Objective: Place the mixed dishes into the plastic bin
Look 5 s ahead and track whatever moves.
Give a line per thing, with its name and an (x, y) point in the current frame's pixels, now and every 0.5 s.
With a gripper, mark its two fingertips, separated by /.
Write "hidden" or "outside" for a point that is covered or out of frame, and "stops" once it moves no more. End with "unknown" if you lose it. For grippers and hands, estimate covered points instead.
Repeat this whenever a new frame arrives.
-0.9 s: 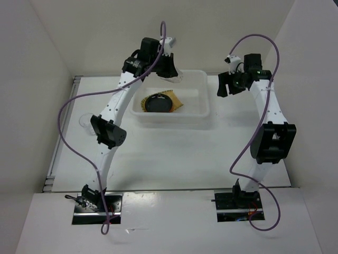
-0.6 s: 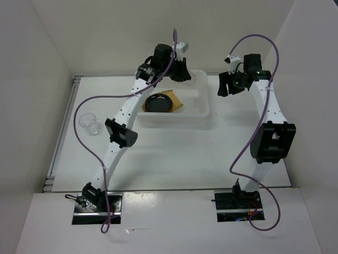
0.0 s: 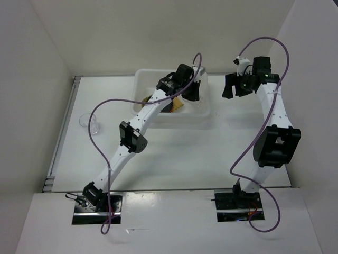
clear plastic cup: (194, 99) (191, 107) (192, 109) (192, 109) (192, 109) (192, 109) (192, 109) (194, 108) (194, 108) (195, 116) (192, 123)
white plastic bin: (171, 97) (171, 97) (171, 97) (171, 98) (171, 98) (171, 98) (171, 97) (174, 97) (175, 102) (174, 109) (170, 115)
black round plate: (159, 104) (159, 104) (159, 104) (159, 105) (159, 105) (159, 105) (160, 105) (161, 105) (160, 112) (160, 118) (157, 123)
yellow woven tray: (162, 103) (162, 103) (162, 103) (162, 103) (162, 104) (163, 104) (163, 104) (164, 104) (163, 109) (163, 115) (160, 120)
robot's left gripper: (198, 100)/(198, 100) (195, 112)/(195, 112) (189, 109)/(200, 113) (180, 62)/(197, 66) (139, 76)/(154, 74) (134, 92)/(146, 90) (132, 95)/(139, 94) (135, 99)/(140, 98) (135, 115)/(138, 114) (135, 119)/(137, 118) (132, 122)/(134, 122)
robot's right gripper: (223, 95)/(236, 92) (222, 99)/(235, 96) (222, 100)/(234, 97) (220, 100)/(231, 97) (218, 96)/(224, 95) (210, 98)/(216, 97) (206, 97)/(210, 96) (204, 100)/(206, 100) (204, 108)/(206, 108) (207, 118)/(208, 118) (202, 130)/(202, 130)

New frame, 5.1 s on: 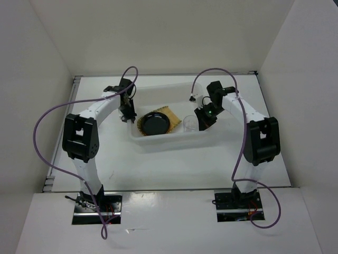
clear plastic cup: hidden (89, 123) (89, 123) (89, 123) (89, 123) (89, 118) (104, 90) (146, 66) (173, 92) (182, 106) (182, 107)
robot's left gripper: (130, 123)/(132, 122) (125, 122)/(128, 122) (108, 94)/(123, 90) (71, 120)/(84, 112) (77, 130)/(88, 122) (84, 128)/(84, 128) (84, 79)/(84, 79) (145, 66)/(145, 66) (170, 92)/(170, 92) (175, 103)/(175, 103) (172, 94)/(182, 96)
robot's right gripper: (200, 132)/(200, 132) (192, 133)/(192, 133) (189, 114)/(196, 107) (194, 111)/(202, 104) (194, 112)/(202, 105) (199, 111)/(207, 104) (205, 109)/(214, 103) (206, 111)/(215, 105) (214, 111)/(223, 106) (216, 111)/(226, 106) (215, 111)/(229, 105)

